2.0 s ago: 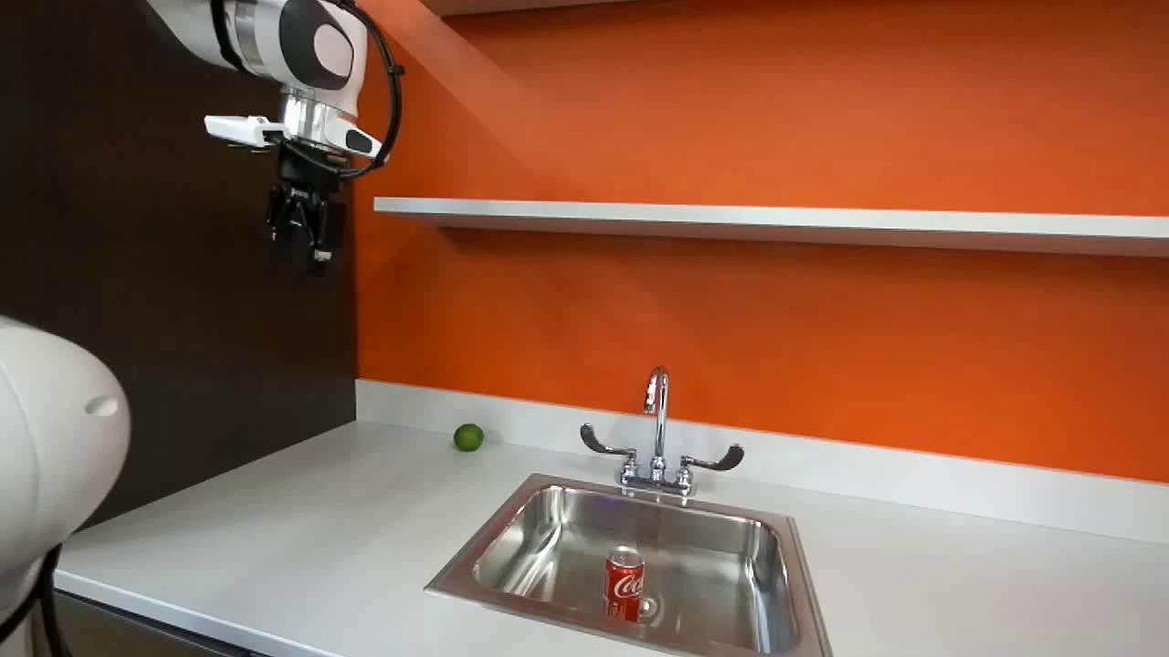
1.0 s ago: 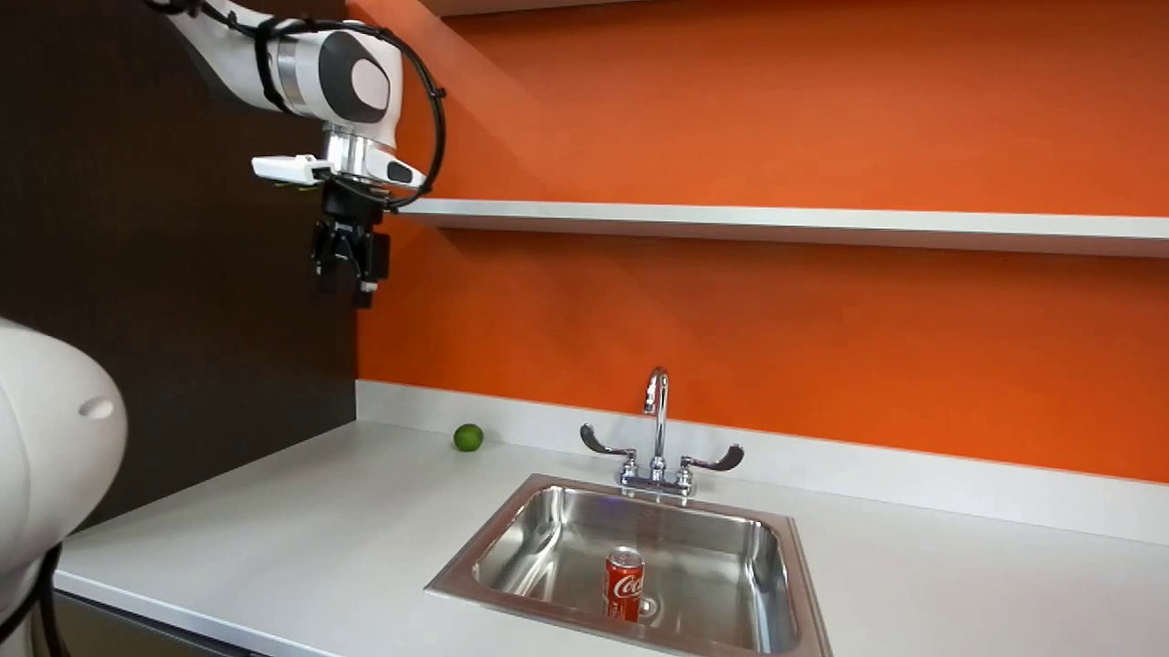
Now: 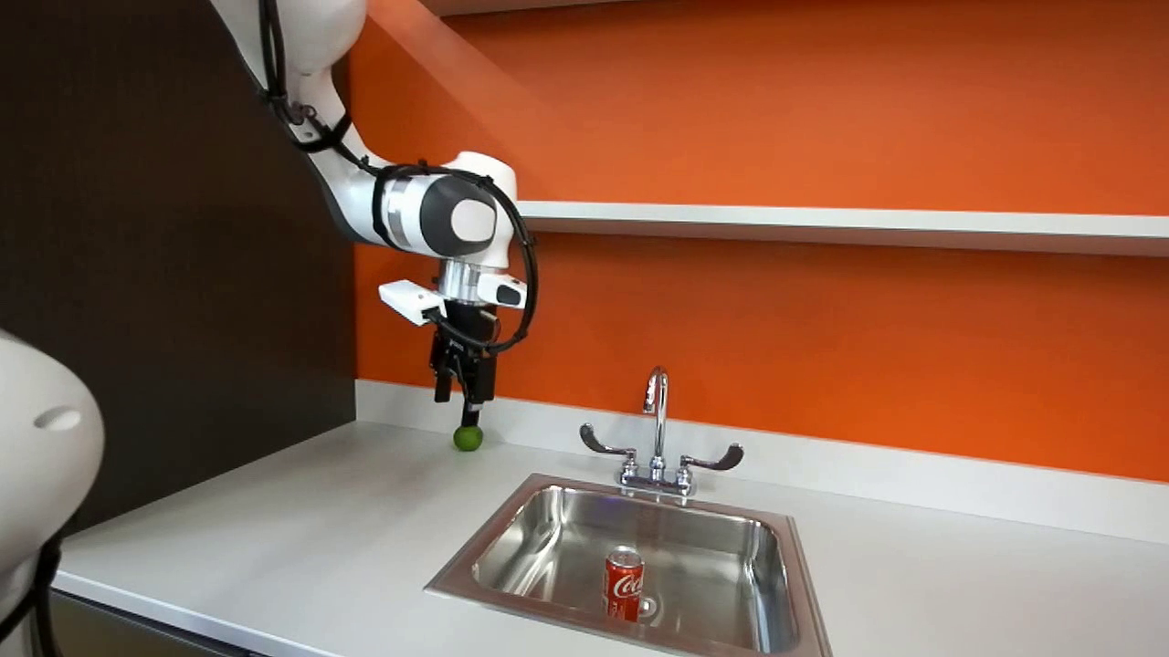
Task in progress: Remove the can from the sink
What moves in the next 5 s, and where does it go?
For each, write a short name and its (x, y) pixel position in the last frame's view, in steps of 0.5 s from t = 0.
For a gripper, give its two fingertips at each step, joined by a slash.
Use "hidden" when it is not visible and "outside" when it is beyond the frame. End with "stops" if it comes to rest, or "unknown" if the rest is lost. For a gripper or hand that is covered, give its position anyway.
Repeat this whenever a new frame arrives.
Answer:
gripper: (471, 424)/(442, 403) (498, 470)/(471, 442) (513, 497)/(488, 464) (513, 497)/(488, 465) (549, 501)/(520, 471) (604, 529)/(567, 501) (620, 550)/(580, 524) (627, 568)/(586, 542) (631, 574)/(591, 548) (638, 577)/(597, 551) (639, 579)/(598, 554)

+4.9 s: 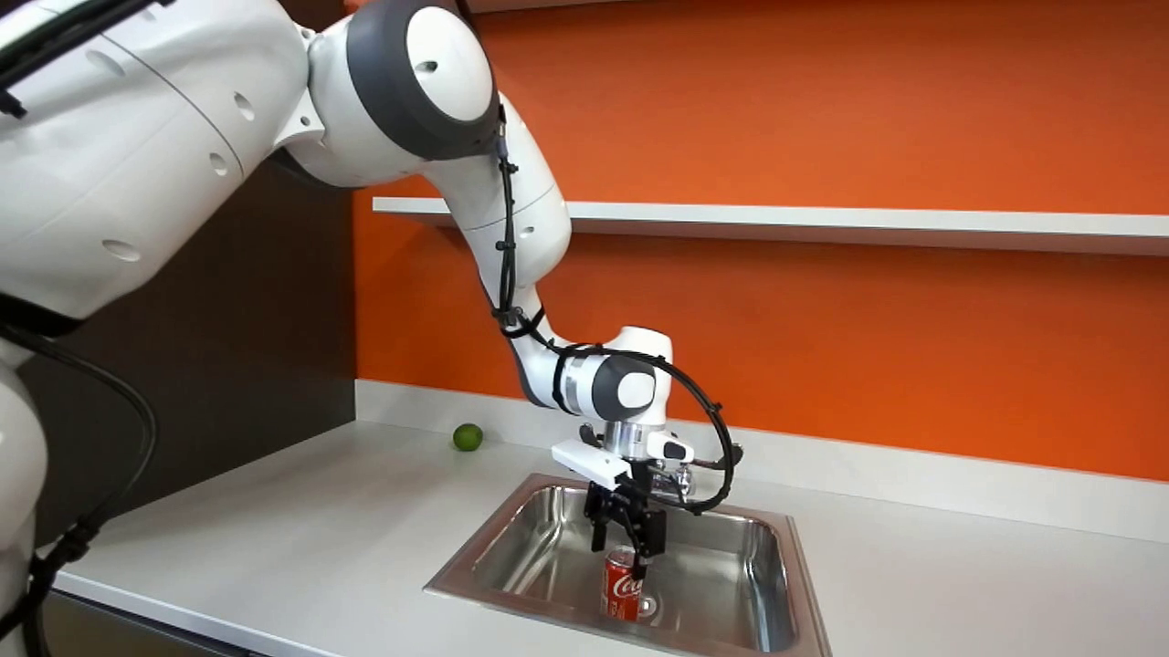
red Coca-Cola can: (625, 588) (625, 588) (623, 588) (624, 574) (617, 548) (577, 525) (521, 498) (478, 494) (437, 493) (403, 494) (400, 502)
gripper: (639, 579)/(598, 553) (641, 581)/(600, 556) (634, 584)/(607, 566) (634, 575)/(608, 558) (631, 543)/(604, 526) (591, 519)/(562, 505) (535, 488)/(504, 479) (470, 459)/(438, 455) (431, 462)/(398, 459) (416, 479)/(383, 476) (416, 487)/(378, 483)

